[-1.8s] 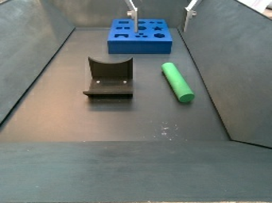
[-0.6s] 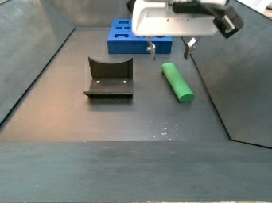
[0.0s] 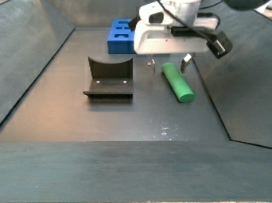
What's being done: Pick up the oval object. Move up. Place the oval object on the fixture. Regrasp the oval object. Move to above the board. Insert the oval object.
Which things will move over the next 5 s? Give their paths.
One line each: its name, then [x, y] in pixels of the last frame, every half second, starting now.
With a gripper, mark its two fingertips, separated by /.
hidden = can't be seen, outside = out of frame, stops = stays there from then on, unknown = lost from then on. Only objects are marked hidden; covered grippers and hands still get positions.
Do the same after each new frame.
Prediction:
green oval peg: [177, 82] [173, 83] [172, 81] [170, 79] [171, 72] [175, 58] [178, 41] [183, 20] [168, 29] [151, 28] [134, 27]
gripper: [154, 73]/[180, 71] [161, 77]/[172, 77] [160, 74]/[171, 74] [160, 75]/[171, 74] [159, 69]/[171, 68] [160, 54]/[173, 54] [162, 37]/[176, 37] [166, 17]/[180, 18] [155, 27]/[170, 27] [140, 31]/[155, 32] [127, 32]/[142, 33]

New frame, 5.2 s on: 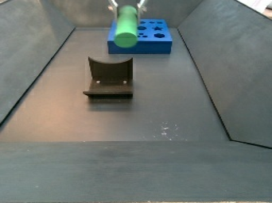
green oval peg: [127, 26] [116, 23] [111, 25] [113, 25] [115, 32] [114, 53] [114, 64] stops
gripper: [120, 23]/[135, 24] [109, 16]/[125, 17] [103, 14]/[119, 14] [104, 11]/[120, 11] [105, 15]/[120, 15] [106, 40]/[120, 40] [98, 46]/[127, 46] [94, 24]/[126, 24] [98, 11]/[133, 11] [119, 13]/[153, 13] [138, 24]/[170, 26]

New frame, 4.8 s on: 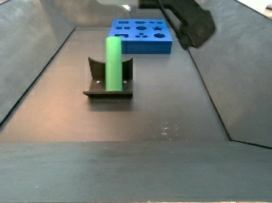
gripper: [130, 13]/[164, 14] [139, 38]/[168, 42] [141, 43]/[165, 49] [143, 45]/[162, 49] [145, 49]/[157, 46] [149, 51]/[153, 41] [153, 52]/[153, 40] [153, 53]/[154, 40] [145, 52]/[147, 39] [132, 52]/[132, 39] [122, 52]/[120, 39]

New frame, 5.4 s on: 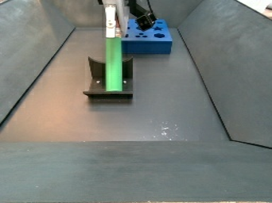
green oval peg: [114, 64] [116, 44] [117, 24] [116, 5] [127, 1] [142, 0] hidden hidden hidden hidden hidden
gripper: [116, 52]/[112, 40] [115, 41]/[113, 35] [117, 13]/[117, 3] outside outside outside outside outside outside outside outside

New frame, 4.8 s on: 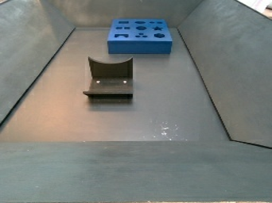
green oval peg: hidden hidden [147, 0] [149, 0] [151, 0] [149, 0] [145, 0] [141, 0] [139, 1] [140, 4] [140, 6]

